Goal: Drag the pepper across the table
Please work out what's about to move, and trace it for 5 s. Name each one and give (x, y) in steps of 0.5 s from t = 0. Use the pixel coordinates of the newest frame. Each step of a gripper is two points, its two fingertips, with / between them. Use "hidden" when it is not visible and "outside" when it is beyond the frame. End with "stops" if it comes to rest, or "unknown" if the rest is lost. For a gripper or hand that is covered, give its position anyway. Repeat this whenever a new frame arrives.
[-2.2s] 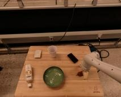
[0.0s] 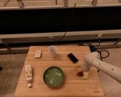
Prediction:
dark red pepper: (83, 73) (83, 73) (83, 73) (83, 73) (83, 73) (83, 73) (83, 73) (83, 73) (82, 72) (81, 72) (79, 74)
robot's right gripper: (84, 78)/(79, 66) (84, 78)/(79, 66) (84, 78)/(79, 66) (84, 78)/(79, 66) (84, 78)/(78, 67) (82, 78)/(75, 67) (82, 78)/(75, 67) (82, 78)/(76, 68) (80, 74)/(79, 71) (79, 73)/(78, 73) (76, 75)/(76, 75)

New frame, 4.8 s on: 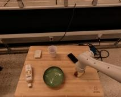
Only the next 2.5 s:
dark red pepper: (79, 73) (78, 76) (77, 78) (76, 80) (74, 82) (73, 83)
robot's right gripper: (77, 74)/(76, 74) (76, 77)/(75, 77) (75, 80)/(75, 79) (74, 83)/(73, 82) (74, 87)/(70, 83) (76, 90)/(67, 81)

